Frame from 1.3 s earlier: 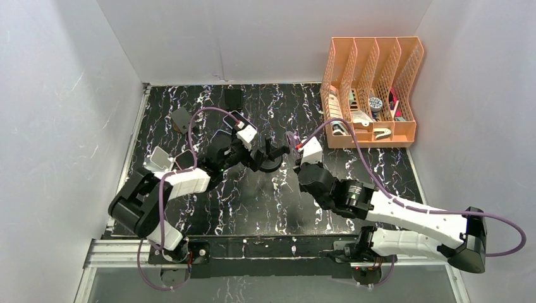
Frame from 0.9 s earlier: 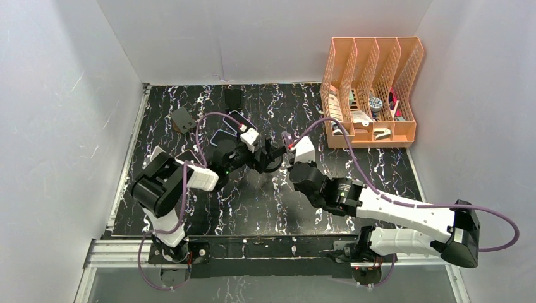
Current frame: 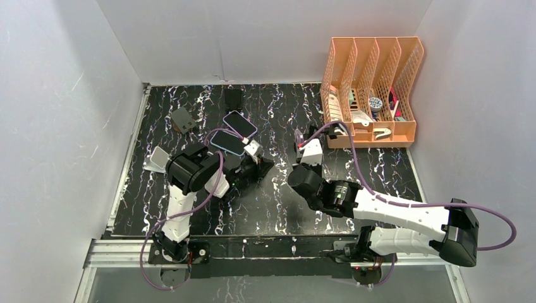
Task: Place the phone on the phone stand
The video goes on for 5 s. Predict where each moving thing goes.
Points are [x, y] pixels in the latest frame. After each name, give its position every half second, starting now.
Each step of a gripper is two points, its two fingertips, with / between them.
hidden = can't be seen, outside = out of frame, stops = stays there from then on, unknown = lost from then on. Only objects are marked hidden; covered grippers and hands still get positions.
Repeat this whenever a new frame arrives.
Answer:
purple phone: [298, 141] [302, 141] [305, 141] [309, 141] [312, 141] [308, 138] [299, 132] [292, 131] [285, 136] [282, 133] [280, 126]
black round-base phone stand: [262, 164] [265, 165] [269, 166] [272, 167] [275, 169] [274, 168] [270, 166] [269, 166] [269, 166] [270, 164] [272, 161]
robot's left gripper: [273, 161]/[274, 162] [287, 144]/[294, 153] [308, 132]/[314, 142] [319, 138]/[320, 140] [298, 153]/[299, 155] [269, 165]/[271, 167] [272, 164]/[274, 167] [275, 166]/[276, 168] [276, 167]/[277, 170] [276, 166]/[278, 169] [278, 163]/[280, 165]
robot's right gripper: [300, 168]/[302, 168] [320, 156]/[321, 156] [327, 155]/[329, 155] [333, 155]/[335, 155] [326, 161]/[328, 161] [311, 168]/[313, 168] [304, 158]/[306, 157] [297, 156]/[299, 155] [299, 151]/[301, 150] [295, 148]/[296, 147] [292, 141]/[293, 140]

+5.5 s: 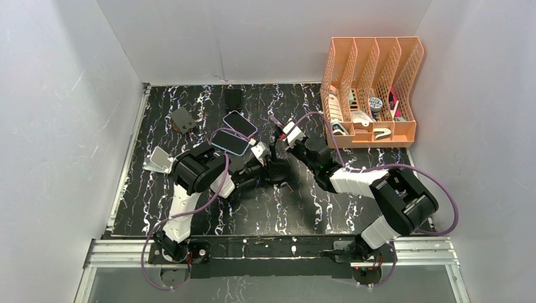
purple phone: [277, 126] [281, 133] [282, 133] [294, 134] [306, 135] [303, 139] [296, 144] [293, 150] [291, 158] [289, 163] [287, 166]
black round-base phone stand: [277, 163] [282, 166] [284, 167] [288, 171] [292, 175] stops
robot's left gripper: [284, 164]/[286, 167] [287, 166]/[289, 169] [289, 167]/[292, 169] [298, 178]/[300, 181] [298, 177]/[300, 184] [287, 175]/[292, 191] [280, 138]/[285, 154] [285, 136]/[283, 150] [283, 146]/[275, 162] [287, 137]/[280, 154] [293, 149]/[290, 155]
robot's right gripper: [292, 139]/[293, 138] [297, 143]/[298, 142] [300, 144]/[301, 143] [307, 148]/[309, 147] [320, 150]/[322, 149] [324, 155]/[325, 154] [309, 166]/[310, 165] [302, 173]/[303, 172] [304, 177]/[305, 175] [298, 180]/[299, 179] [292, 181]/[293, 180]

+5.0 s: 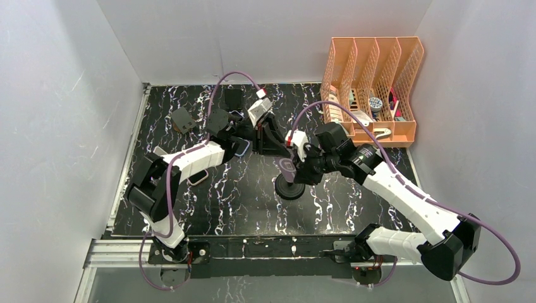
purple phone: [287, 166] [293, 160] [291, 154] [289, 152] [287, 150] [291, 147] [303, 138] [313, 131] [307, 132] [301, 133] [302, 136]
robot's left gripper: [292, 151]/[291, 153] [295, 149]/[294, 151] [292, 142]/[291, 144] [290, 140]/[289, 142] [289, 139]/[288, 141] [287, 139]/[285, 144] [271, 127]/[275, 137] [273, 163]/[285, 177] [284, 170]/[294, 184] [294, 173]/[301, 186] [303, 179]/[304, 182]
robot's right gripper: [293, 181]/[294, 179] [297, 177]/[301, 169] [291, 170]/[300, 154] [291, 170]/[298, 159] [286, 168]/[291, 159] [285, 165]/[286, 163] [321, 145]/[322, 144] [326, 150]/[327, 149] [315, 147]/[316, 146] stops

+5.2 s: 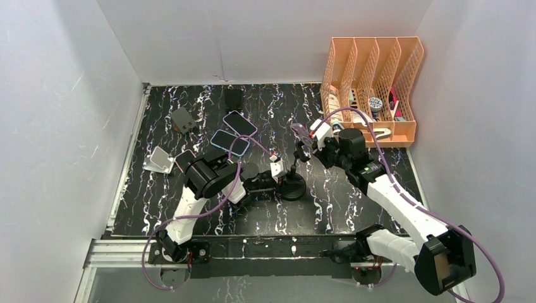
purple phone: [302, 137] [303, 138] [304, 139] [303, 139] [301, 140] [298, 139] [295, 140] [294, 140] [295, 139] [299, 139] [302, 152]

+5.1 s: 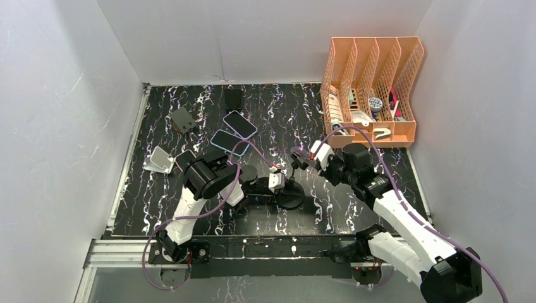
purple phone: [303, 156] [297, 157] [290, 157] [288, 158] [283, 160] [282, 161] [286, 162] [289, 159] [291, 155] [299, 146] [306, 139]
robot's left gripper: [300, 194]/[300, 198] [299, 197]/[299, 201] [300, 200]/[299, 204] [299, 200]/[298, 204] [298, 201]/[297, 205] [298, 203]/[297, 206] [299, 205]/[298, 209] [300, 202]/[299, 205] stops
robot's right gripper: [318, 170]/[319, 169] [310, 166]/[310, 164] [304, 166]/[305, 165] [301, 166]/[301, 165] [295, 166]/[296, 164] [293, 167]/[293, 166] [303, 170]/[303, 169] [299, 165]/[300, 164] [301, 166]/[302, 165] [313, 144]/[314, 143] [310, 155]/[311, 154]

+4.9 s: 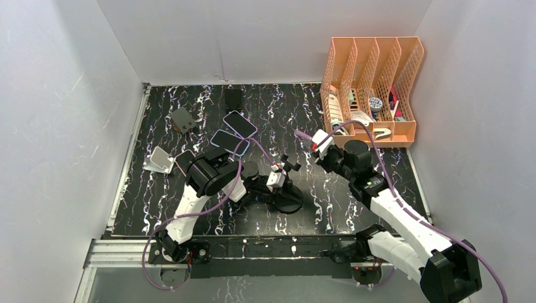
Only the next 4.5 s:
purple phone: [306, 138] [310, 145] [315, 152] [320, 158] [325, 165] stops
black round-base phone stand: [288, 190] [284, 191] [280, 192] [276, 193] [271, 195] stops
robot's left gripper: [300, 201]/[299, 205] [300, 201]/[299, 204] [296, 201]/[295, 204] [286, 203]/[285, 207] [283, 205]/[282, 208] stops
robot's right gripper: [312, 152]/[313, 151] [309, 160]/[310, 159] [328, 148]/[330, 147] [337, 172]/[338, 171] [322, 174]/[338, 166] [287, 167]/[305, 158] [292, 172]/[300, 157] [282, 172]/[283, 159] [276, 178]/[277, 167] [275, 175]/[276, 171]

